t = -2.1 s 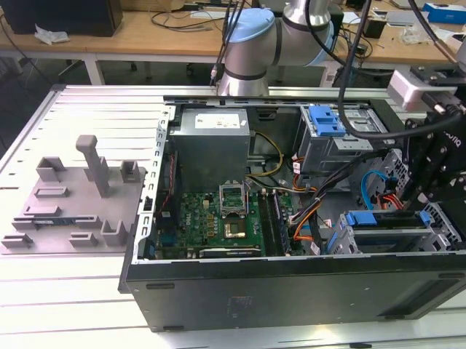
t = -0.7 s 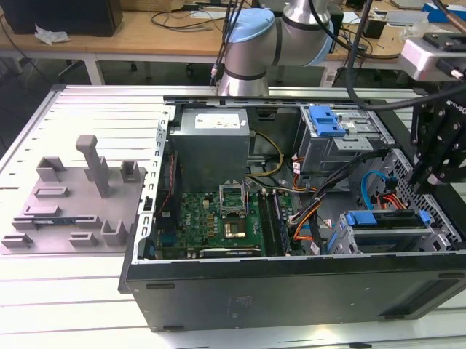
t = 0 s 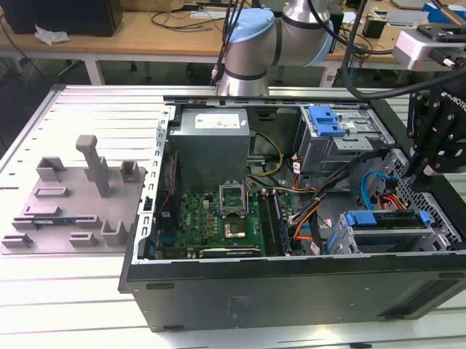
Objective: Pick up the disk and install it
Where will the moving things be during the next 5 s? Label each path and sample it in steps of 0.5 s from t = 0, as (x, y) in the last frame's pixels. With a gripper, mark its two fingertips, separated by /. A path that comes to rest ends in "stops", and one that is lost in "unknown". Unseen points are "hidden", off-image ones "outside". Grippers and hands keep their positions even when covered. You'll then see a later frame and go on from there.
gripper: (412, 177)/(418, 185) (412, 177)/(418, 185) (412, 177)/(418, 185) (412, 177)/(417, 185) (412, 176)/(417, 184) (410, 172)/(416, 179) (410, 171)/(416, 178) (407, 170)/(417, 180) (408, 171)/(417, 180) (405, 172)/(414, 181) (400, 172)/(410, 182)

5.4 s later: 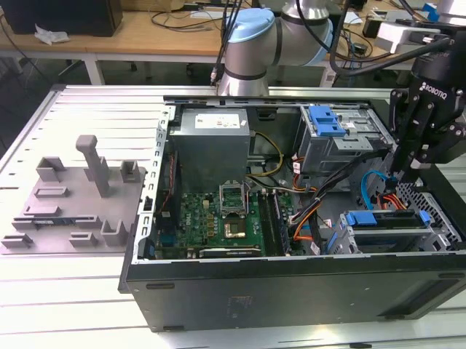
gripper: (396, 173)/(405, 182) (392, 175)/(400, 184) (390, 176)/(397, 186) (389, 177)/(396, 187) (389, 179)/(396, 188) (391, 183)/(398, 192) (392, 184)/(397, 190) (392, 184)/(396, 190) (393, 186)/(395, 188) (393, 187)/(395, 190) (394, 189)/(395, 192)

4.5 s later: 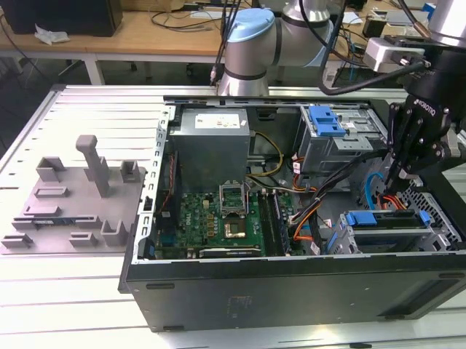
gripper: (393, 187)/(395, 190) (394, 189)/(395, 192) (397, 194)/(398, 197) (395, 198)/(397, 201) (394, 198)/(396, 202) (394, 197)/(396, 200) (394, 198)/(396, 202) (393, 200)/(395, 203) stops

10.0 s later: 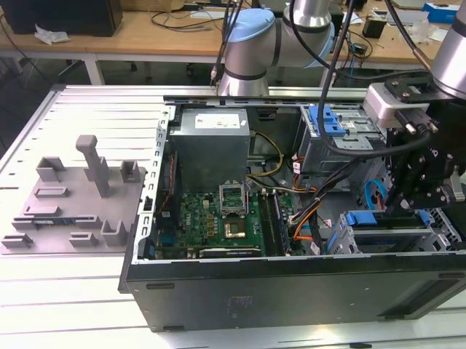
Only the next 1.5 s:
gripper: (392, 205)/(396, 213) (395, 193)/(400, 201) (396, 181)/(400, 189) (395, 174)/(395, 174)

